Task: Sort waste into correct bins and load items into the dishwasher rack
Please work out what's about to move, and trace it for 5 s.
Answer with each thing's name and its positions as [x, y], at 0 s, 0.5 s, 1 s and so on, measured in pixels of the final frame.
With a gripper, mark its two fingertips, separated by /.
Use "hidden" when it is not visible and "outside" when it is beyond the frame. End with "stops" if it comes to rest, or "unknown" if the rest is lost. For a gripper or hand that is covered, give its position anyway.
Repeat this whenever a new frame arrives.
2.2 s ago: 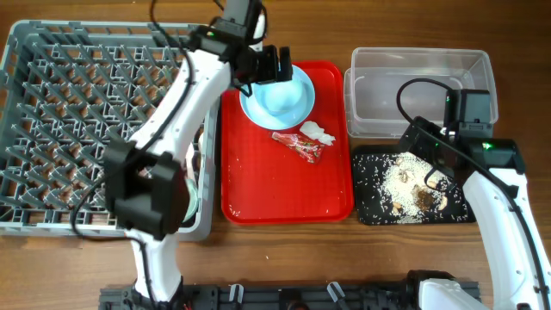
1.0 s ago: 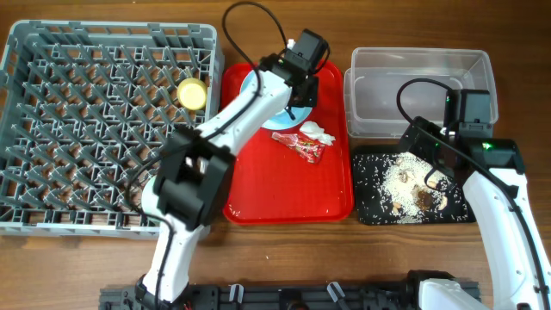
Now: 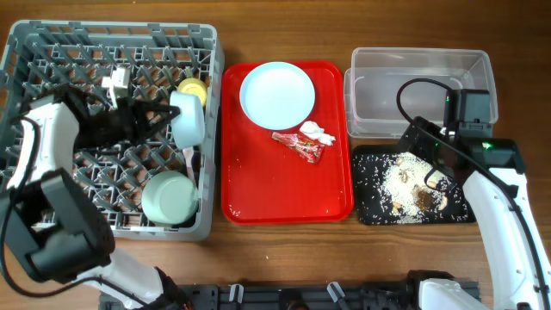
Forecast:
light blue bowl: [187, 119] [175, 121] [158, 122] [158, 123] [160, 128] stops
light blue plate: [277, 96] [277, 96] [277, 96] [277, 96] [277, 96] [277, 96] [277, 96] [277, 96] [277, 96] [274, 84] [266, 56]
red candy wrapper: [299, 146] [299, 146] [299, 146] [299, 146] [299, 146] [299, 146] [299, 146] [299, 146] [299, 146] [300, 154] [303, 174]
crumpled white tissue: [317, 133] [317, 133] [317, 133] [317, 133] [317, 133] [317, 133] [317, 133] [317, 133] [317, 133] [319, 136] [323, 143]
robot's left gripper: [179, 111]/[179, 110] [155, 124]/[154, 111] [138, 135]/[138, 110] [170, 99]/[172, 98] [180, 121]/[180, 121] [190, 104]/[192, 103] [167, 123]/[167, 123] [215, 69]/[230, 66] [250, 103]/[259, 102] [245, 113]/[248, 113] [236, 66]/[236, 66]

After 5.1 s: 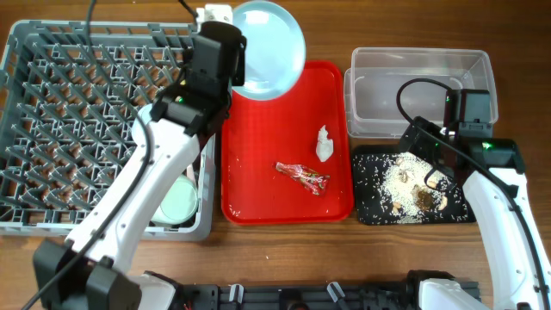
light blue plate: [264, 50] [193, 52] [121, 54] [110, 56] [114, 57] stops
robot's left gripper: [215, 44]/[215, 44] [12, 22]/[12, 22] [56, 38]/[56, 38] [125, 35]/[142, 42] [174, 63]/[205, 67] [183, 87]/[213, 84] [176, 86]/[206, 80] [97, 82]/[139, 59] [77, 89]/[117, 61] stops
robot's right gripper: [409, 137]/[449, 160] [409, 137]/[449, 160] [409, 137]/[449, 160] [409, 137]/[449, 160] [409, 137]/[449, 160] [409, 137]/[449, 160] [409, 137]/[449, 160] [411, 127]/[449, 152] [301, 173]/[321, 163] [281, 203]/[295, 184] [276, 186]/[290, 167]

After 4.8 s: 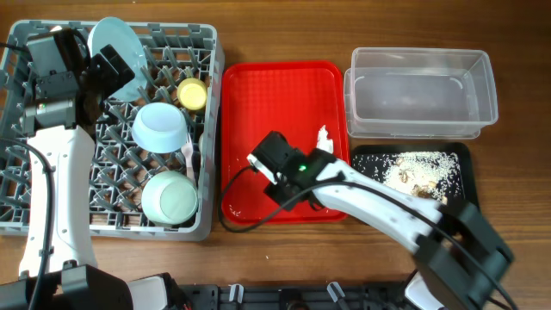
red candy wrapper: hidden hidden hidden hidden [379, 90] hidden hidden [402, 95] [402, 95] hidden hidden
robot's right gripper: [277, 193]/[290, 176] [282, 188]/[299, 166] [289, 183]/[304, 165] [298, 177]/[298, 176] [363, 69]/[364, 69] [386, 78]/[410, 63] [314, 103]/[336, 85] [303, 143]/[325, 133] [311, 155]/[322, 151] [382, 71]/[393, 70] [354, 80]/[395, 74]

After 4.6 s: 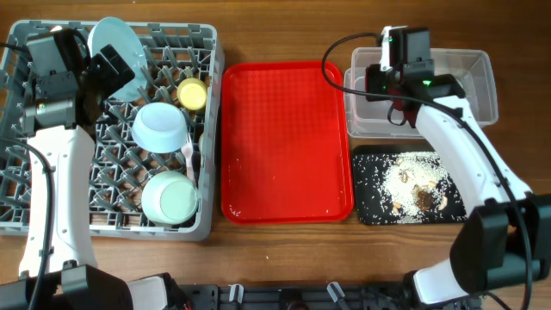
robot's left gripper: [77, 89]/[117, 61] [77, 89]/[117, 62] [77, 89]/[117, 61] [77, 89]/[117, 62] [77, 89]/[117, 61] [77, 89]/[117, 62] [77, 89]/[117, 62] [92, 168]/[135, 142] [128, 162]/[169, 155] [143, 165]/[187, 163] [143, 165]/[187, 163]
robot's right gripper: [373, 78]/[388, 76] [356, 67]/[402, 59] [358, 62]/[406, 52] [430, 163]/[506, 140] [392, 159]/[450, 144] [371, 168]/[417, 153] stops

